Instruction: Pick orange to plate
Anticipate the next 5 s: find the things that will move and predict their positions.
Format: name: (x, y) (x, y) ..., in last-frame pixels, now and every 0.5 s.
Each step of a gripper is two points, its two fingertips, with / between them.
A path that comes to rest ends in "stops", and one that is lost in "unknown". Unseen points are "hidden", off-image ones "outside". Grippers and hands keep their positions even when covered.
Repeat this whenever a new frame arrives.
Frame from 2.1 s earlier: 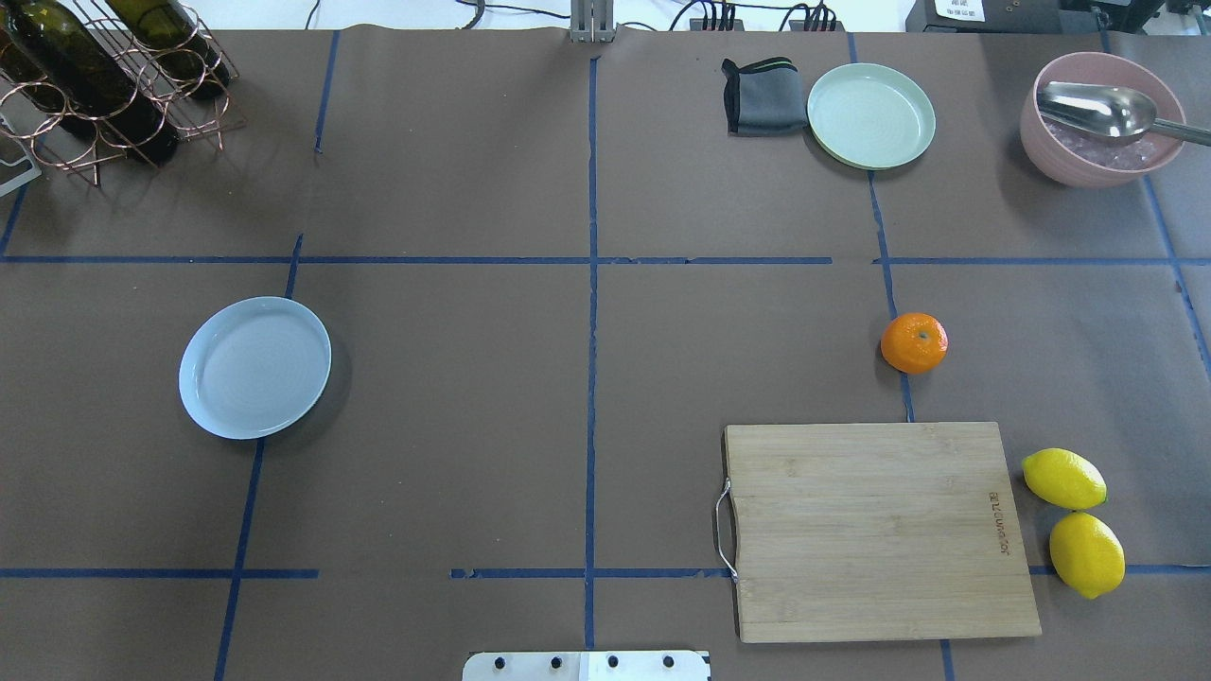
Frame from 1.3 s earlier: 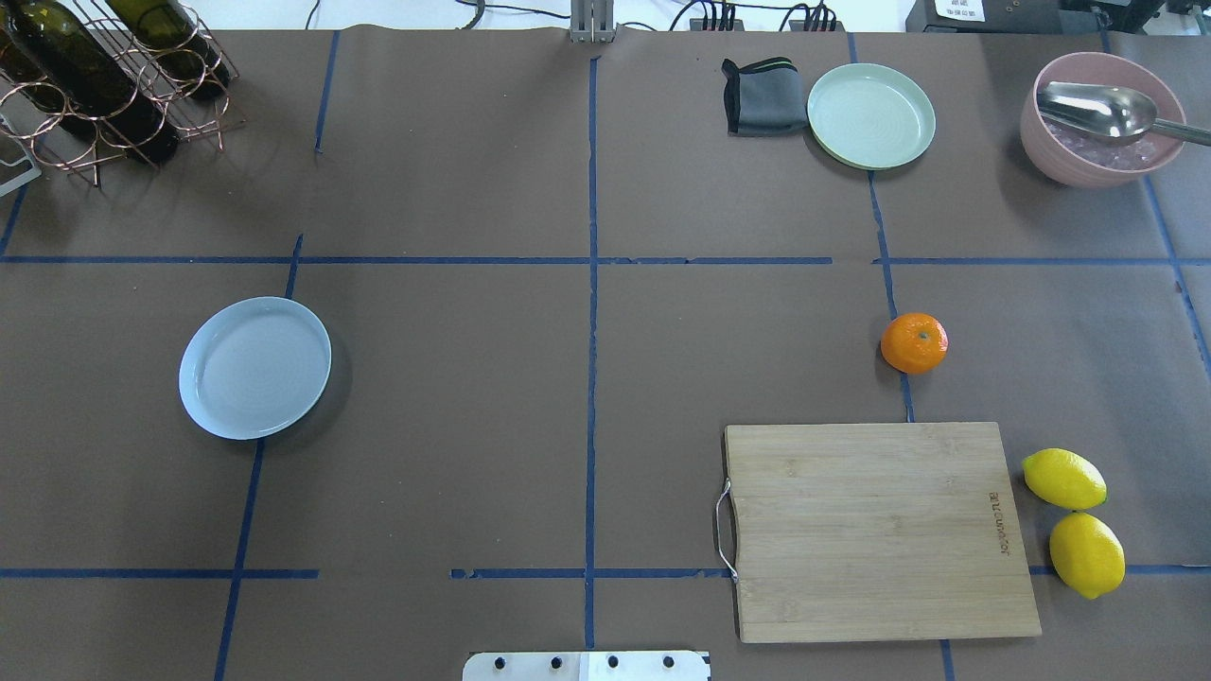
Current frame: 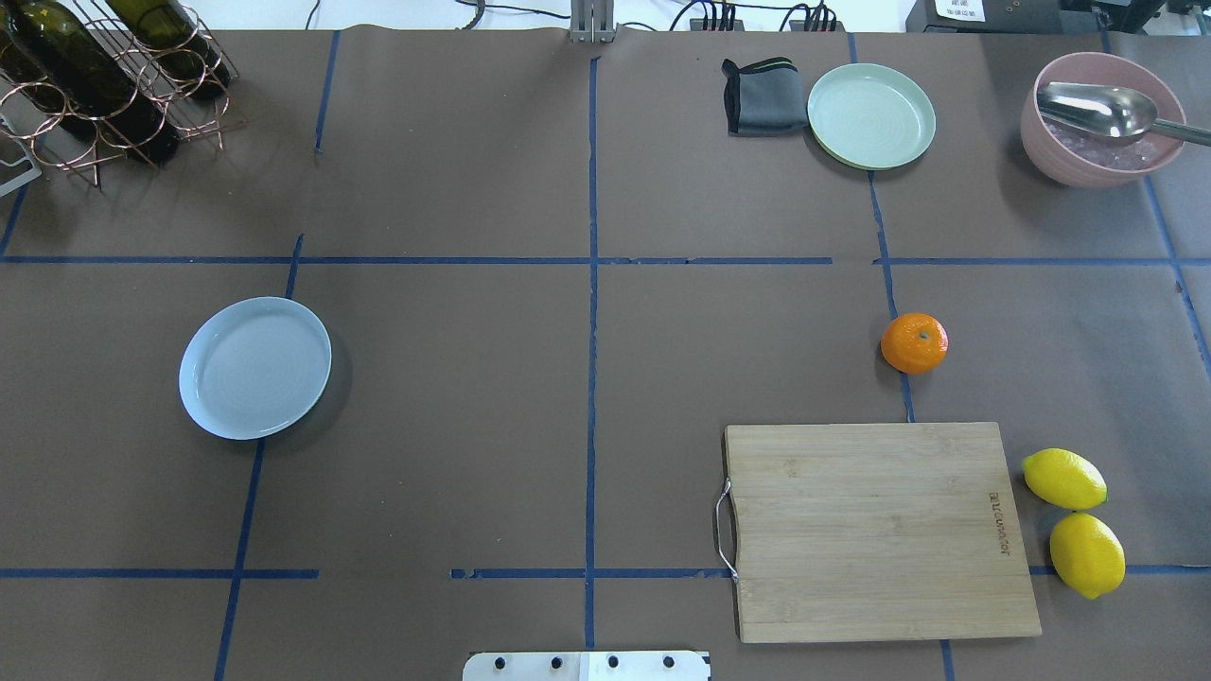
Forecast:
light blue plate: (255, 367) (255, 367) (255, 367) (253, 368) (273, 365) (378, 337) (540, 296) (587, 315) (594, 323) stops
robot's left gripper: (25, 233)/(84, 263) (120, 325)/(184, 334) (159, 362)/(206, 363) (185, 369)/(201, 369) (209, 359)/(211, 359) (308, 305)/(310, 305) (478, 293)/(480, 292) (525, 323)/(527, 322) (500, 321)/(538, 316) (342, 254)/(409, 268) (48, 162)/(112, 201)
robot's right gripper: outside outside outside outside outside outside outside outside outside outside (1206, 242)/outside

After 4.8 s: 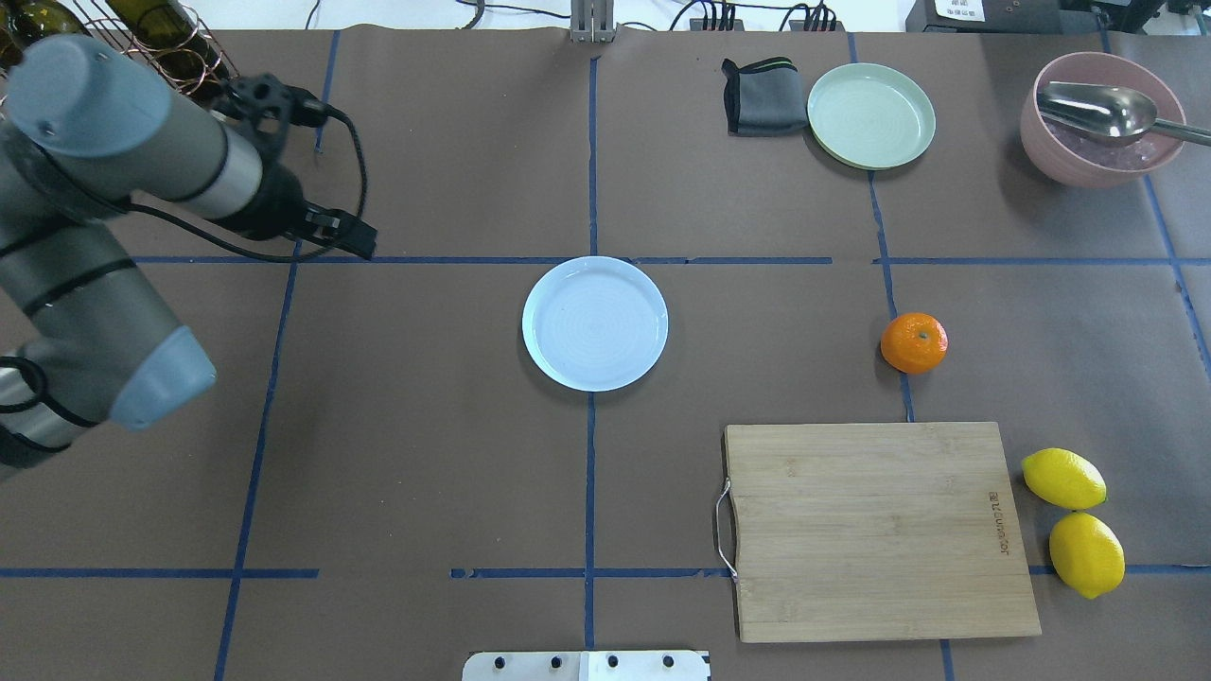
orange: (914, 342) (914, 342) (914, 342) (914, 342) (914, 342) (914, 342) (914, 342) (914, 342) (909, 341) (843, 321) (693, 302)
robot's left gripper: (208, 192)/(275, 221) outside outside outside outside outside stops
robot's right gripper: outside (1149, 227)/outside (1097, 210)/(1165, 191) (1042, 223)/(1109, 203) (980, 255)/(1042, 235) (888, 298)/(951, 284) (878, 330)/(941, 314) (876, 349)/(938, 331) (872, 358)/(931, 340) (817, 335)/(868, 320) (650, 307)/(707, 299)

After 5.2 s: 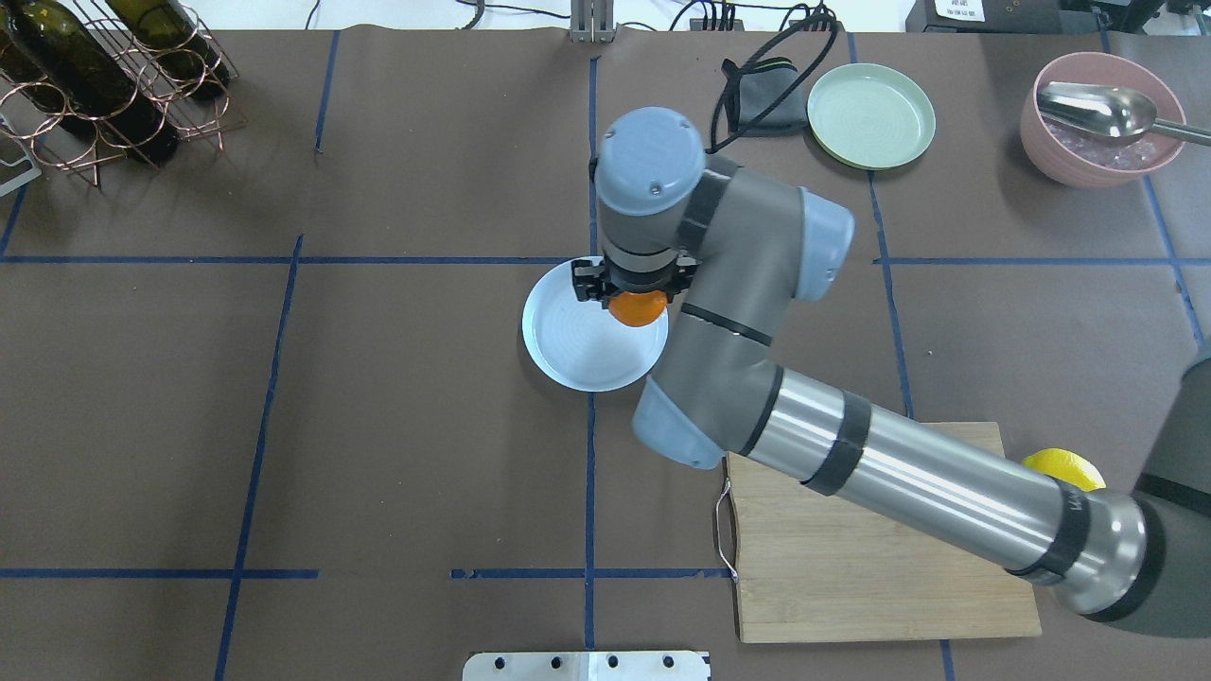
orange: (638, 297) (622, 305) (606, 312) stops
robot's right gripper: (602, 305)/(659, 299) (563, 321)/(618, 316) (569, 324)/(623, 318) (558, 321)/(626, 318) (580, 262)/(652, 263) (730, 218)/(804, 211) (997, 211)/(1064, 182) (1199, 256)/outside outside outside outside

